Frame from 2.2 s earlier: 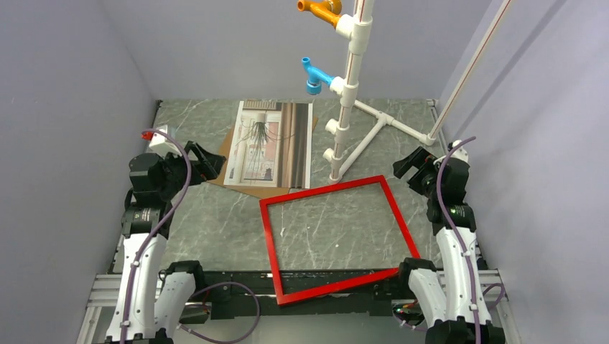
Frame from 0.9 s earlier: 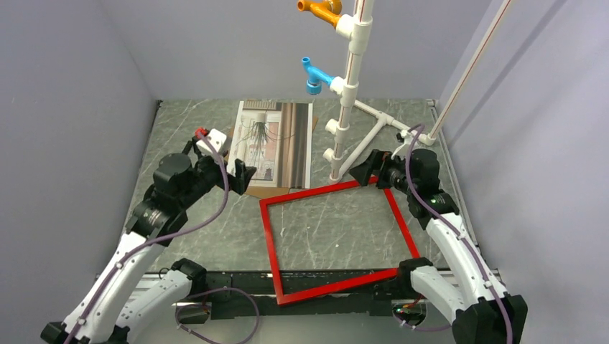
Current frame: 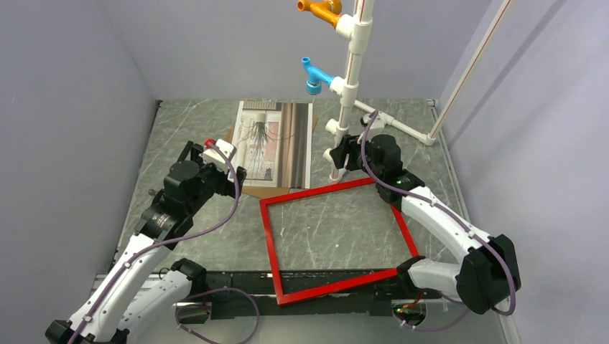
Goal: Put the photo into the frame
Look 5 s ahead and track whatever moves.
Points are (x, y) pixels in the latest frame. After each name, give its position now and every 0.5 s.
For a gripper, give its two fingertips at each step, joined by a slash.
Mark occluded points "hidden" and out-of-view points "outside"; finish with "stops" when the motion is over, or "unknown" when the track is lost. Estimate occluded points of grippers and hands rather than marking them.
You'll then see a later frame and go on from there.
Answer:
white pipe stand with taps: (376, 100) (376, 100) (376, 100) (376, 100) (376, 100) (376, 100) (372, 99) (364, 98) (356, 101) (348, 104) (340, 107)
robot's left gripper: (218, 158)/(246, 173) (227, 159)/(253, 176) (282, 159)/(300, 179) (342, 152)/(356, 177) (367, 143)/(383, 167) (368, 145)/(383, 170) (364, 148)/(379, 172) (346, 137)/(362, 158) (344, 133)/(358, 155) (345, 132)/(358, 154) (328, 142)/(338, 168)
robot's right gripper: (331, 151)/(346, 149) (329, 155)/(350, 150) (348, 163)/(372, 162) (367, 152)/(389, 160) (383, 119)/(406, 129) (396, 101)/(421, 111) (413, 94)/(439, 102) (422, 98)/(447, 110) (435, 113)/(457, 131) (431, 125)/(453, 144) (402, 130)/(426, 141)

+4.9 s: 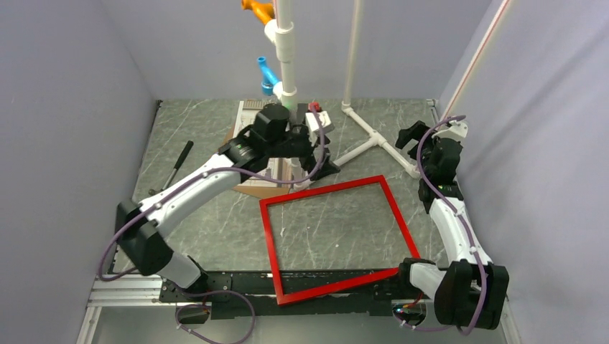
white pipe stand with taps: (341, 106) (332, 107) (338, 107) (342, 107) (347, 106) (353, 104) (359, 101) (364, 97) stops
robot's left gripper: (329, 142)/(339, 168) (321, 147)/(330, 174) (310, 152)/(317, 184) (277, 148)/(291, 168) (292, 145)/(301, 157) (307, 131)/(315, 140) (316, 122)/(323, 129) (323, 111)/(330, 118) (319, 111)/(330, 122) (288, 140)/(307, 155) (317, 151)/(329, 174)
robot's right gripper: (403, 130)/(427, 142) (403, 133)/(428, 143) (387, 134)/(412, 139) (387, 119)/(413, 124) (394, 114)/(420, 122) (414, 115)/(438, 129) (440, 121)/(462, 141) (440, 124)/(462, 145) (431, 126)/(453, 144) (410, 132)/(433, 145) (401, 111)/(426, 121)

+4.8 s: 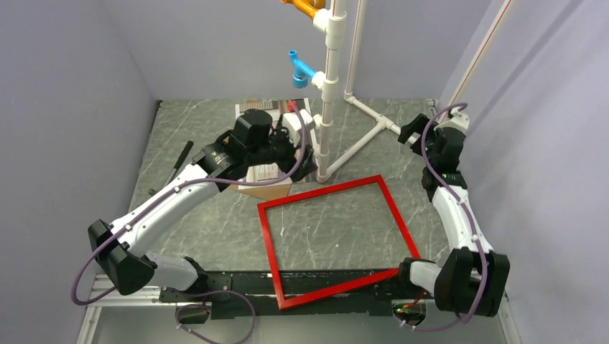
robot's left gripper: (302, 146)/(317, 166) (340, 147)/(351, 170) (360, 149)/(370, 171) (348, 137)/(361, 158) (334, 129)/(345, 150) (338, 135)/(348, 158) (339, 146)/(349, 171) (290, 135)/(311, 155) (224, 145)/(251, 150) (202, 166)/(229, 166) (186, 165)/(216, 164)
robot's right gripper: (404, 127)/(428, 138) (394, 89)/(421, 96) (404, 87)/(429, 95) (429, 92)/(451, 106) (451, 110)/(470, 129) (444, 114)/(464, 133) (412, 107)/(435, 119) (351, 120)/(375, 118) (320, 155)/(342, 140) (267, 172)/(287, 152) (243, 144)/(268, 129)

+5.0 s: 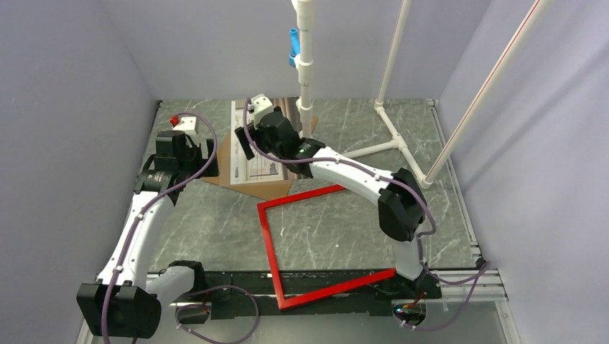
white pipe stand with taps: (368, 103) (369, 102) (377, 101) (393, 98) (404, 97) (413, 97) stops
robot's left gripper: (186, 165)/(216, 164) (188, 166)/(217, 165) (189, 167)/(218, 166) (190, 167)/(219, 166) (191, 167)/(220, 167) (193, 167)/(222, 167) (206, 165)/(233, 169) (213, 165)/(239, 171) (215, 166)/(240, 171) stops
robot's right gripper: (244, 143)/(269, 129) (266, 123)/(292, 115) (274, 122)/(300, 116) (296, 115)/(321, 113) (309, 109)/(334, 110) (320, 106)/(346, 108) (312, 117)/(337, 118) (305, 122)/(328, 120) (286, 136)/(307, 128) (296, 171)/(317, 159) (320, 177)/(344, 165)

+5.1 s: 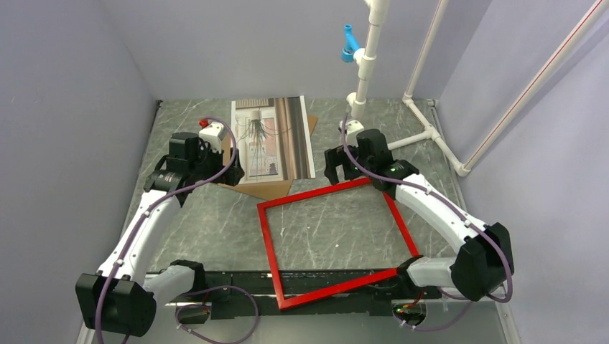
red picture frame: (335, 238) (335, 238) (335, 238) (335, 238) (335, 238) (335, 238) (335, 237) (335, 232) (332, 199) (328, 187) (330, 181)
white pipe stand with taps: (416, 98) (412, 97) (404, 95) stops
robot's left gripper: (218, 166)/(243, 172) (220, 166)/(245, 174) (221, 166)/(245, 174) (241, 174)/(264, 187) (286, 218)/(303, 239) (324, 258)/(334, 284) (333, 282)/(338, 300) (333, 285)/(335, 291) (343, 236)/(347, 240) (338, 214)/(342, 217) (339, 202)/(343, 205)
robot's right gripper: (326, 172)/(350, 162) (334, 166)/(358, 159) (328, 155)/(351, 147) (328, 163)/(351, 158) (337, 186)/(360, 187) (367, 178)/(387, 189) (374, 175)/(393, 188) (377, 172)/(396, 187) (377, 157)/(394, 170) (374, 160)/(387, 172) (370, 172)/(379, 180)

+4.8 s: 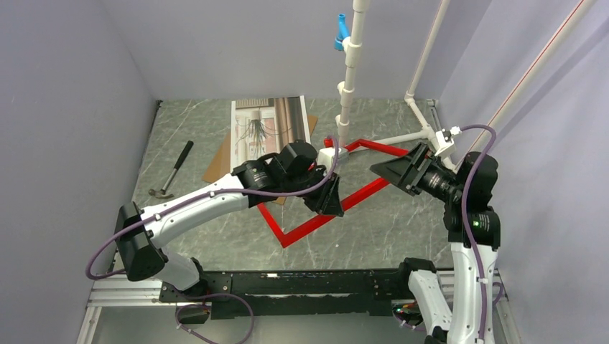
red picture frame: (328, 184) (331, 178) (330, 178) (333, 176) (340, 168) (340, 168) (337, 173) (334, 183) (301, 197) (292, 217) (288, 199)
robot's left gripper: (339, 208)/(342, 211) (340, 193)/(344, 195) (338, 196)/(342, 199) (327, 181)/(345, 195) (343, 176)/(365, 204) (336, 184)/(343, 193) (336, 187)/(339, 192) (330, 182)/(334, 188) (282, 175)/(288, 178) (264, 188)/(269, 188) (253, 181)/(257, 179)
robot's right gripper: (373, 164)/(383, 173) (368, 181)/(377, 190) (370, 162)/(375, 174) (372, 158)/(372, 163) (378, 153)/(379, 158) (378, 153)/(379, 158) (374, 154)/(377, 165) (373, 159)/(383, 170) (374, 162)/(385, 171) (372, 162)/(384, 172) (371, 170)/(385, 183)

